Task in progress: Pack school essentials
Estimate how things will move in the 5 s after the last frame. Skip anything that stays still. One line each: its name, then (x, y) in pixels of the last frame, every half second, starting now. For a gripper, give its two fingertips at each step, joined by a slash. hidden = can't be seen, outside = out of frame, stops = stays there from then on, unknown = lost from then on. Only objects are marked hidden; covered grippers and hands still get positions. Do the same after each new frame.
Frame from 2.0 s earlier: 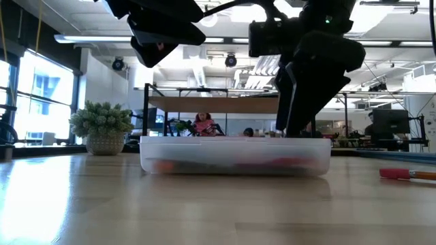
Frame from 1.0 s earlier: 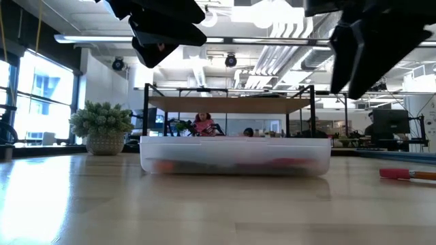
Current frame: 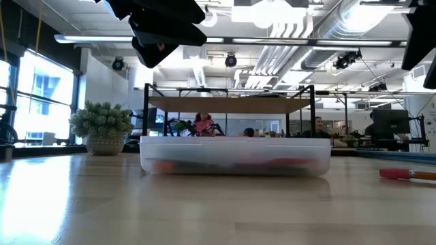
orange pencil with pink eraser cap: (410, 175) (410, 175) (410, 175) (410, 175) (410, 175) (410, 175) (410, 175) (410, 175) (407, 177) (406, 177) (401, 174)
robot's left gripper: (201, 39)/(200, 21) (202, 39)/(200, 21) (204, 41)/(203, 25) (203, 41)/(202, 25) (201, 42)/(200, 25) (200, 43)/(199, 27) (198, 47)/(196, 31) (196, 49)/(195, 34) (188, 60)/(186, 46) (168, 42)/(165, 30) (144, 60)/(139, 51)
robot's right gripper: (426, 86)/(406, 68) outside/(426, 89) outside/(433, 120) outside outside outside outside outside outside outside outside

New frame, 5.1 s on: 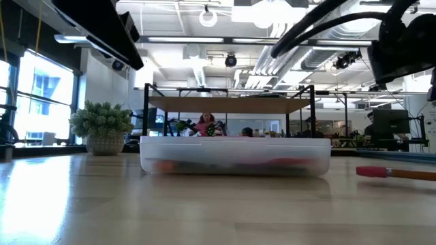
orange pencil with pink eraser cap: (399, 174) (391, 153) (353, 120) (284, 90) (244, 96) (243, 115) (238, 121) (234, 123) (229, 141) (237, 151) (240, 152)
robot's left gripper: (139, 64)/(134, 57) (114, 104)/(110, 101) (112, 106)/(107, 102) (107, 107)/(101, 103) (104, 107)/(97, 103) (104, 107)/(97, 103) (104, 108)/(97, 104) (104, 108)/(97, 104) (103, 108)/(97, 104) (101, 108)/(93, 104) (108, 83)/(100, 76)
robot's right gripper: outside outside (366, 122)/(365, 123) (255, 86)/(255, 87) (226, 91)/(226, 92) (229, 112)/(229, 113) (224, 121)/(224, 122) (225, 126)/(225, 127) (226, 124)/(226, 126) (228, 118)/(228, 124) (237, 64)/(235, 72)

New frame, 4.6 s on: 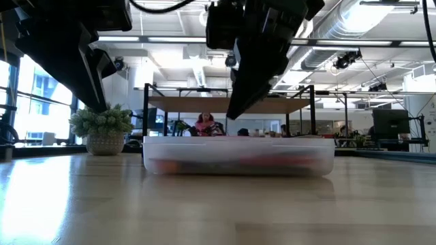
robot's left gripper: (101, 108)/(93, 104) (112, 67)/(104, 58) (146, 15)/(140, 4) (127, 26)/(120, 14) (103, 31)/(93, 20) (94, 28)/(84, 17) (90, 25)/(78, 14) stops
robot's right gripper: (231, 112)/(231, 119) (237, 48)/(235, 55) outside (276, 7)/(274, 13) (311, 14)/(309, 23) (333, 25)/(328, 34) (351, 44)/(344, 53) (358, 52)/(351, 59) (354, 62)/(348, 68) (350, 69)/(345, 75) (351, 70)/(345, 74)

